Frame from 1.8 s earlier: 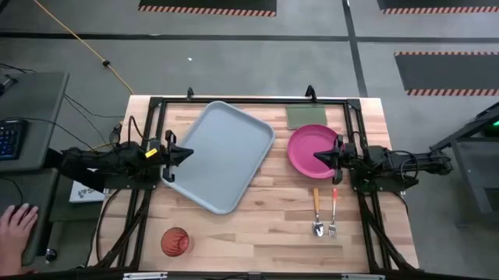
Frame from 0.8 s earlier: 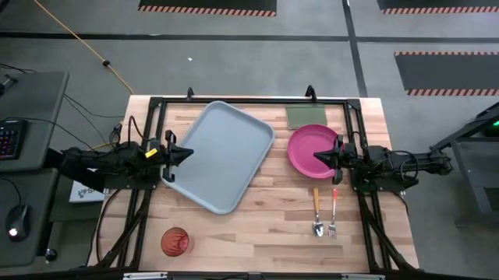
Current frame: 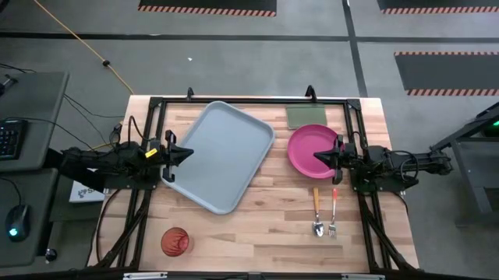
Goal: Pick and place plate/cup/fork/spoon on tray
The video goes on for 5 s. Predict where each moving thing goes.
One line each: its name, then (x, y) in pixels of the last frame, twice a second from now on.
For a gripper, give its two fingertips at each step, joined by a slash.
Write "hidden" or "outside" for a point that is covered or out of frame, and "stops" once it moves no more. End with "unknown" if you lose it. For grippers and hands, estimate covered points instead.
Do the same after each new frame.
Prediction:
pink plate: (316, 151) (316, 151) (316, 151) (316, 151) (316, 151) (316, 151) (316, 151) (316, 151) (312, 146) (289, 128) (242, 134)
right gripper: (313, 153)/(313, 156) (313, 153)/(313, 156) (314, 152)/(314, 154) (314, 150)/(314, 153) (330, 138)/(330, 141) (323, 126)/(322, 129) (308, 136)/(305, 142) (301, 156)/(297, 170) (298, 162)/(296, 166) (285, 149)/(284, 152) (248, 155)/(248, 158)

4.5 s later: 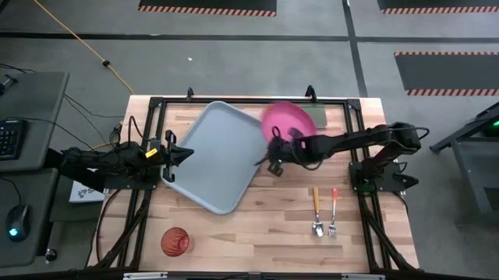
pink plate: (289, 128) (242, 134) (223, 139) stops
right gripper: (285, 149)/(284, 152) (248, 155)/(248, 158) (232, 157)/(234, 162) (235, 157)/(236, 164) (250, 152)/(251, 162) (266, 147)/(266, 159) (301, 164)/(298, 173) (323, 194)/(314, 198) (323, 203)/(313, 207) (322, 209)/(314, 211) (320, 209)/(317, 211)

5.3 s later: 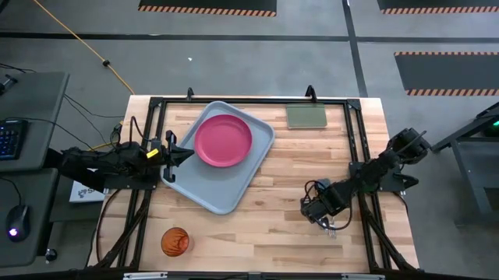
spoon with yellow handle: (320, 208) (311, 201) (255, 180) (224, 180) (214, 177) stops
right gripper: (322, 208)/(319, 209) (313, 201)/(310, 202) (257, 180)/(255, 183) (226, 180)/(225, 183) (217, 177)/(215, 180) (217, 175)/(215, 179) (219, 174)/(216, 181) (224, 173)/(223, 182) (230, 174)/(230, 182) (238, 170)/(237, 176) (234, 170)/(234, 175)

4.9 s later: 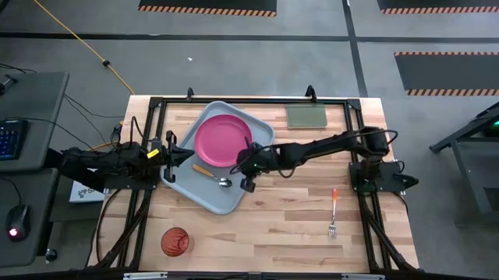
right gripper: (235, 167)/(235, 173) (229, 181)/(229, 185) (227, 181)/(227, 184) (226, 181)/(226, 184) (227, 179)/(227, 182) (225, 178)/(225, 181) (223, 177)/(223, 180) (221, 181)/(221, 184) stops

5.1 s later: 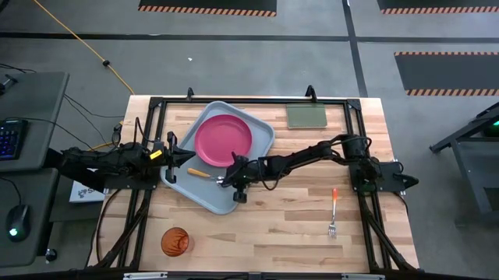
fork with orange handle: (334, 213) (334, 213) (334, 213) (334, 213) (334, 213) (334, 213) (334, 213) hidden hidden hidden (285, 189)
right gripper: (221, 184)/(221, 187) (219, 181)/(219, 184) (220, 180)/(220, 183) (221, 179)/(221, 182) (246, 169)/(245, 173) (294, 181)/(290, 186) (332, 202)/(324, 207) (338, 213)/(329, 217) (335, 212)/(331, 214) (321, 206)/(318, 208) (291, 196)/(288, 198)

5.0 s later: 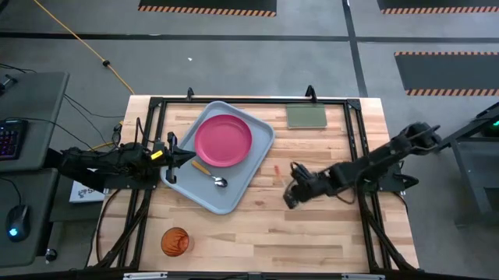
fork with orange handle: (285, 189) (249, 183) (216, 184) (208, 187) stops
right gripper: (291, 196)/(288, 198) (253, 184)/(250, 187) (220, 185)/(218, 188) (212, 188)/(210, 191) (213, 185)/(211, 190) (218, 180)/(216, 187) (225, 184)/(226, 191) (227, 190)/(228, 195) (226, 192)/(227, 196) (225, 191)/(226, 195) (225, 186)/(226, 190)

